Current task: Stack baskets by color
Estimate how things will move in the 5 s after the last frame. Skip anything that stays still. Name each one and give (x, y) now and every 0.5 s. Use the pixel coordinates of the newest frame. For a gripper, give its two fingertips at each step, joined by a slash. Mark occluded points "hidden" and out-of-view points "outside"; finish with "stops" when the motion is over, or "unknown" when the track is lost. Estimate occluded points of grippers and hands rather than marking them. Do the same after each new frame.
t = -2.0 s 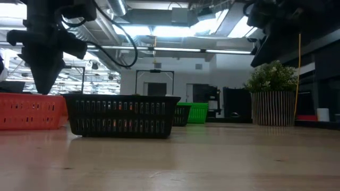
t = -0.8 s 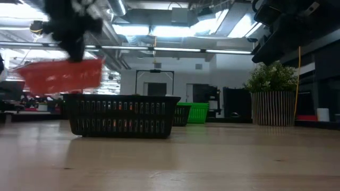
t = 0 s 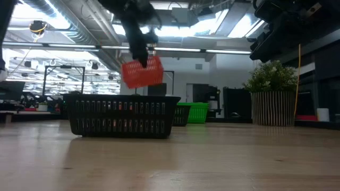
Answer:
red plastic basket: (142, 72) (135, 86) (133, 97) (131, 108) stops
black plastic basket: (165, 115) (165, 115) (165, 115) (165, 115) (165, 115) (165, 115) (165, 115) (163, 110) (151, 90) (117, 85) (89, 81)
robot's left gripper: (146, 66)/(146, 66) (142, 84)/(142, 84) (138, 91)/(138, 91) (139, 94)/(138, 96) (160, 77)/(160, 75) (169, 92)/(167, 92) (168, 102)/(166, 102) (164, 114)/(163, 115) (152, 82)/(152, 82) (94, 65)/(94, 65) (88, 84)/(88, 84)
robot's right gripper: (257, 54)/(251, 59) (257, 54)/(251, 60) (258, 54)/(251, 60) (258, 54)/(252, 60) (260, 57)/(254, 62) (260, 57)/(254, 62) (260, 57)/(254, 63) stops

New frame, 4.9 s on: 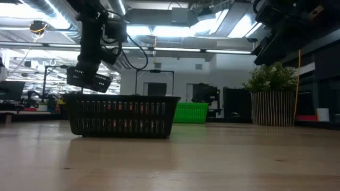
black plastic basket: (89, 80) (88, 84) (87, 89) (85, 94) (84, 100) (84, 102) (83, 110) stops
black plastic basket: (121, 116) (121, 116) (121, 116) (121, 116) (121, 116) (121, 116) (121, 116) (121, 116) (121, 116) (121, 116) (115, 108)
robot's left gripper: (89, 83)/(89, 83) (83, 89)/(83, 89) (86, 88)/(85, 90) (87, 88)/(85, 90) (90, 88)/(88, 91) (88, 83)/(87, 87) (90, 82)/(90, 86) (147, 47)/(147, 44) (143, 86)/(140, 83) (140, 105)/(137, 104) (131, 122)/(131, 122)

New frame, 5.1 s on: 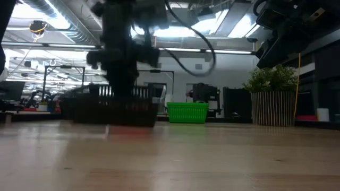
black plastic basket: (114, 106) (115, 58) (103, 71) (90, 83) (87, 95) (84, 107) stops
robot's left gripper: (125, 112)/(125, 112) (114, 57)/(114, 57) (92, 66)/(92, 66) (86, 80)/(86, 80) (84, 82)/(84, 83) (90, 78)/(89, 80) (88, 51)/(89, 53) (78, 37)/(79, 36) (93, 58)/(94, 56) (100, 58)/(99, 55) (92, 48)/(89, 44)
robot's right gripper: (264, 63)/(258, 68) (264, 63)/(258, 68) (265, 63)/(258, 68) (264, 63)/(258, 68) (265, 63)/(258, 68) (265, 63)/(259, 69) (269, 61)/(263, 68) (268, 40)/(261, 46) (292, 30)/(279, 38) (285, 24)/(274, 32) (284, 22)/(274, 29)

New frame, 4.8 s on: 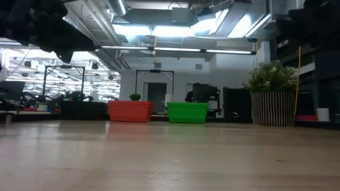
robot's left gripper: (97, 47)/(94, 43) (89, 47)/(85, 44) (91, 52)/(88, 48) (90, 67)/(87, 64) stops
robot's right gripper: (289, 14)/(277, 22) (282, 27)/(273, 34) (286, 34)/(277, 41) (283, 41)/(276, 47) (280, 43)/(273, 48) stops

